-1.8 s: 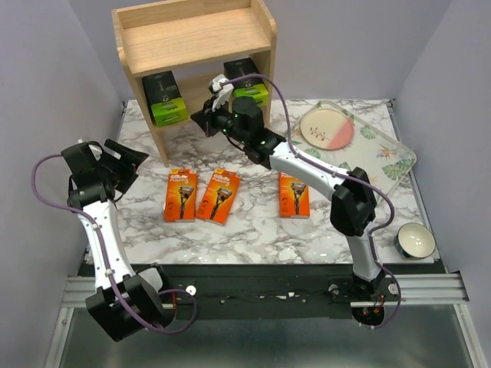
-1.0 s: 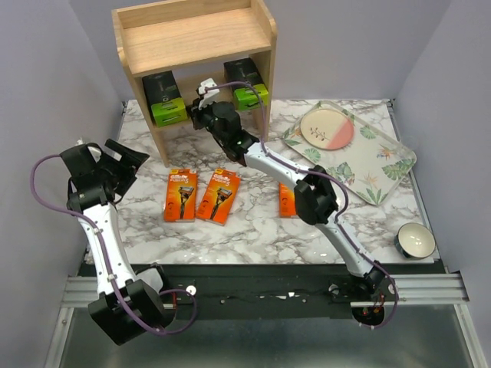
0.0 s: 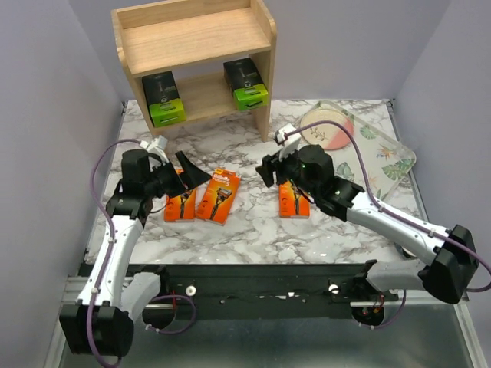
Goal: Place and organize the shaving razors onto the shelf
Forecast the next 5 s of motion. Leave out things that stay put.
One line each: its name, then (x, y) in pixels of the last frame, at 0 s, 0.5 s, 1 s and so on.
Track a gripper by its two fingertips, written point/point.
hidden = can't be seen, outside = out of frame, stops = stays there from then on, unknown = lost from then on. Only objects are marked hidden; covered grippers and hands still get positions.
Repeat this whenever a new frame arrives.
orange razor box: (294, 192) (294, 192) (270, 191) (260, 189) (261, 189) (260, 189) (259, 189) (259, 189) (268, 183) (274, 189) (276, 187)
robot's left gripper: (195, 184)/(211, 176) (220, 193)/(238, 196) (221, 192)/(239, 192) (217, 197)/(235, 195) (220, 192)/(237, 192) (216, 190)/(234, 190) (217, 190)/(235, 189) (218, 188)/(236, 187) (236, 184)/(252, 175) (260, 202)/(274, 187) (268, 215)/(281, 197)
robot's right gripper: (259, 166)/(275, 156) (316, 187)/(316, 187) (287, 202)/(287, 202) (275, 179)/(288, 179) (283, 169)/(295, 171) (277, 175)/(286, 177) (277, 172)/(283, 174) (280, 173)/(283, 174) (295, 170)/(295, 170) (304, 182)/(304, 182) (304, 182)/(304, 182)

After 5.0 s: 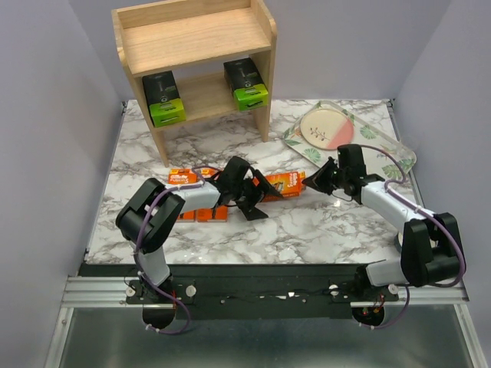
orange razor box: (275, 187) (278, 186) (282, 183) (282, 180) (282, 177) (262, 131) (211, 74) (195, 65) (193, 65) (193, 66) (209, 47)
robot's left gripper: (268, 214)/(281, 197) (273, 202)/(283, 187) (284, 203)/(294, 190) (287, 201)/(293, 192) (286, 197)/(289, 193) (259, 160)/(262, 159) (212, 110)/(214, 111) (195, 98)/(196, 97) (197, 101)/(198, 99) (197, 100)/(198, 99) (191, 101)/(195, 98)
robot's right gripper: (304, 182)/(304, 182) (299, 196)/(299, 196) (300, 196)/(300, 196) (298, 193)/(298, 193) (297, 193)/(303, 199) (306, 165)/(318, 166) (290, 140)/(307, 137) (249, 99)/(255, 92) (219, 91)/(223, 87) (217, 85)/(219, 84) (223, 69)/(226, 70)

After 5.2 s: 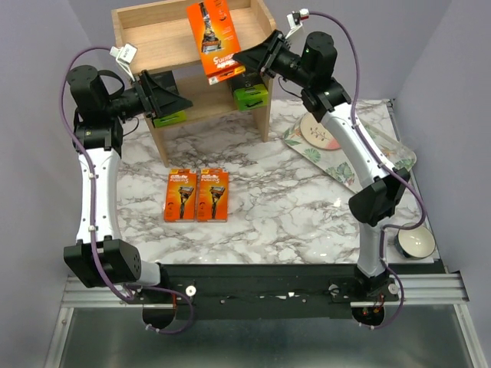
orange razor box: (216, 40) (232, 36) (233, 37) (233, 37) (233, 38) (233, 38) (233, 38) (238, 36) (247, 31) (247, 25) (246, 25)
robot's left gripper: (187, 102)/(192, 101) (187, 111)/(193, 109) (189, 114)/(194, 111) (189, 117)/(195, 114) (189, 118)/(195, 115) (207, 95)/(207, 95) (206, 46)/(206, 46) (211, 44)/(211, 44) (230, 41)/(230, 41) (226, 36)/(226, 36) (218, 39)/(218, 39)
robot's right gripper: (236, 55)/(238, 58) (245, 41)/(255, 51) (254, 52)/(261, 62) (249, 56)/(254, 65) (247, 49)/(249, 55) (246, 47)/(251, 54) (265, 59)/(265, 59) (250, 68)/(250, 68) (247, 55)/(247, 55) (247, 50)/(247, 50) (246, 48)/(246, 48)

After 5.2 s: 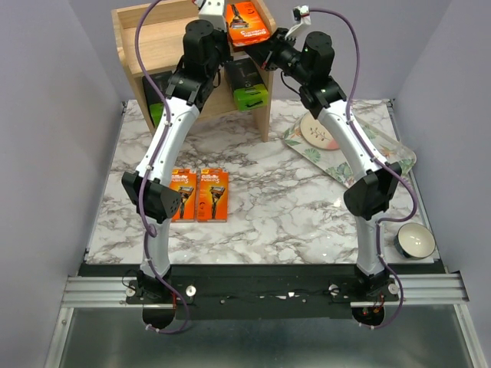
orange razor box: (213, 195) (213, 195) (213, 195) (213, 195) (213, 195) (213, 195) (220, 200) (239, 210) (252, 217) stops
robot's left gripper: (225, 37)/(225, 37) (218, 40)/(218, 40) (176, 90)/(186, 92) (200, 201)/(209, 202) (193, 201)/(202, 200) (193, 195)/(202, 193) (197, 195)/(205, 194) (232, 217)/(239, 218) (241, 223)/(244, 223) (247, 208)/(251, 209) (245, 186)/(252, 187)
robot's right gripper: (245, 48)/(245, 48) (245, 67)/(246, 66) (246, 132)/(259, 131) (230, 172)/(243, 173) (222, 166)/(232, 169) (224, 169)/(230, 171) (231, 174)/(231, 174) (276, 191)/(276, 191) (284, 205)/(285, 205) (275, 183)/(284, 187) (270, 194)/(274, 196)

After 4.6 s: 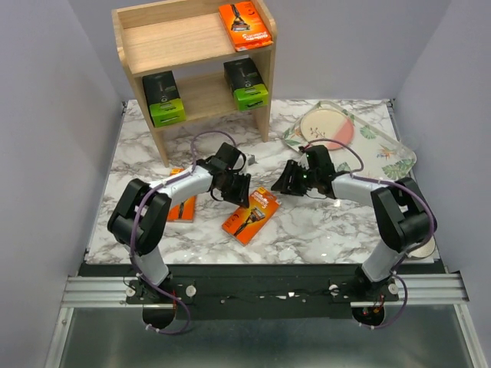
orange razor box: (252, 216) (253, 214) (257, 204) (260, 189) (257, 183) (257, 181) (257, 182) (257, 182) (254, 184) (251, 187) (251, 177)
robot's left gripper: (244, 205)/(248, 206) (244, 182)/(252, 184) (248, 186)/(260, 184) (249, 196)/(262, 187) (246, 198)/(259, 187) (252, 193)/(258, 186) (239, 194)/(245, 188) (235, 200)/(247, 189) (234, 201)/(247, 188) (249, 202)/(262, 187) (254, 191)/(256, 188)
robot's right gripper: (272, 188)/(280, 191) (268, 194)/(271, 195) (286, 192)/(286, 192) (290, 185)/(290, 185) (285, 182)/(285, 182) (279, 190)/(279, 191) (276, 184)/(287, 188) (280, 196)/(290, 200) (278, 195)/(278, 195) (273, 196)/(273, 196) (271, 195)/(272, 196)

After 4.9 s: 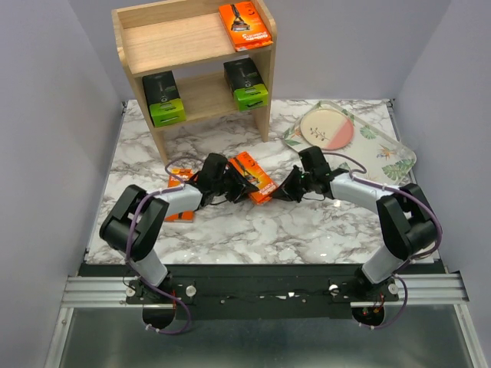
orange razor box: (252, 178) (244, 173) (234, 128) (201, 56) (191, 30) (189, 26) (193, 28) (207, 35) stops
robot's left gripper: (253, 195)/(257, 190) (245, 191)/(247, 189) (232, 133)/(235, 135) (199, 66)/(202, 66) (188, 41)/(193, 39) (162, 30)/(174, 24) (173, 34)/(187, 27) (182, 38)/(187, 35) (177, 42)/(194, 38) (213, 62)/(230, 80) (218, 56)/(219, 58)
robot's right gripper: (271, 195)/(271, 195) (276, 174)/(290, 182) (284, 168)/(299, 172) (283, 163)/(298, 166) (285, 161)/(299, 165) (285, 162)/(299, 167) (285, 161)/(299, 166) (285, 161)/(299, 166) (279, 129)/(290, 131) (275, 119)/(286, 120) (277, 128)/(288, 131)

